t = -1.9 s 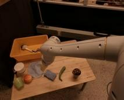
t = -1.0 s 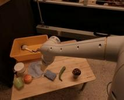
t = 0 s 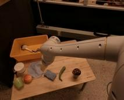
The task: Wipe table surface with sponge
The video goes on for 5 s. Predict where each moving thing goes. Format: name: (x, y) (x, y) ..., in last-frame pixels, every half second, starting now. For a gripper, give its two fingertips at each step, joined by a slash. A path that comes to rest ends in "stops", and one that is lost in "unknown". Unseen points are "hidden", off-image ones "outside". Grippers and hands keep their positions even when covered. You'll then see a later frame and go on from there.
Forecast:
blue sponge: (50, 75) (50, 75) (50, 75) (50, 75) (50, 75) (50, 76) (51, 76) (53, 76) (55, 76) (51, 76) (48, 75)
robot's right gripper: (42, 70)/(50, 61) (42, 70)/(50, 61) (42, 73)/(49, 64) (42, 77)/(48, 68) (43, 77)/(49, 68) (45, 77)/(50, 68) (46, 78)/(51, 71) (49, 76)/(52, 71) (53, 75)/(56, 71) (50, 71)/(53, 67) (45, 72)/(48, 68)

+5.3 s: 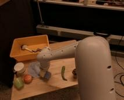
blue sponge: (46, 75) (47, 82) (53, 82) (55, 75) (50, 72) (44, 78) (47, 84) (52, 84) (54, 78) (49, 74) (44, 79)
robot's right gripper: (42, 74)/(45, 70) (44, 82)/(47, 77) (50, 82)/(53, 77) (53, 75)/(56, 71) (47, 70)/(50, 66) (40, 77)/(44, 72) (42, 83)/(45, 78) (49, 85)/(52, 80) (52, 76)/(56, 72) (48, 71)/(51, 67) (40, 76)/(43, 72)

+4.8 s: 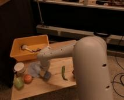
blue sponge: (46, 75) (41, 83) (44, 85) (51, 83) (55, 78) (51, 73) (44, 76) (38, 80) (41, 87) (45, 82) (48, 76)
robot's right gripper: (43, 74)/(46, 70) (36, 82)/(39, 77) (41, 89)/(44, 83) (49, 84)/(53, 79) (52, 76)/(56, 72) (49, 71)/(52, 68) (41, 72)/(44, 68) (35, 79)/(38, 75) (38, 86)/(41, 81) (48, 84)/(51, 80) (53, 76)/(56, 72)

